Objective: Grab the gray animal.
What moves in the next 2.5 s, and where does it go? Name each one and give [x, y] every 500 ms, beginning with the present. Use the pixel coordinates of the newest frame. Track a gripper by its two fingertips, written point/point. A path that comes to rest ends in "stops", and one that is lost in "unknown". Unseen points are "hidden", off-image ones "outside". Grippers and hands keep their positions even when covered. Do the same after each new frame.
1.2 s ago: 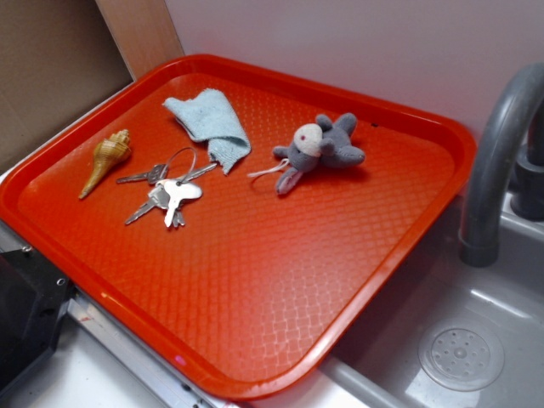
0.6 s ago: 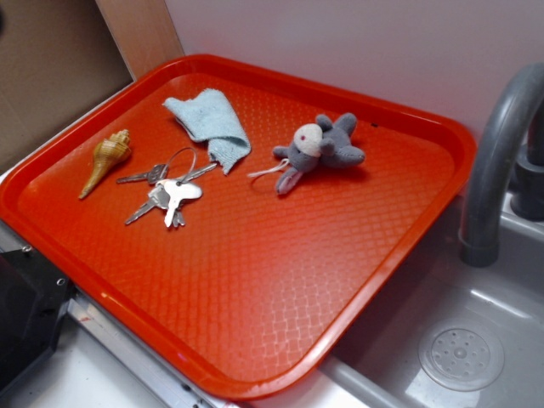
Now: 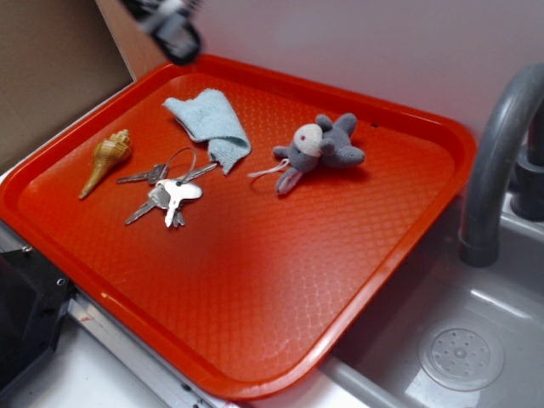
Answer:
gray plush animal: [319, 151] [319, 151] [320, 152] [290, 123] [237, 75] [196, 36]
robot's right gripper: [179, 25]/[202, 46] [266, 80]/[289, 111] [303, 124]/[321, 158] [319, 142]/[335, 178] [290, 129]/[307, 154] [147, 14]/[181, 28]

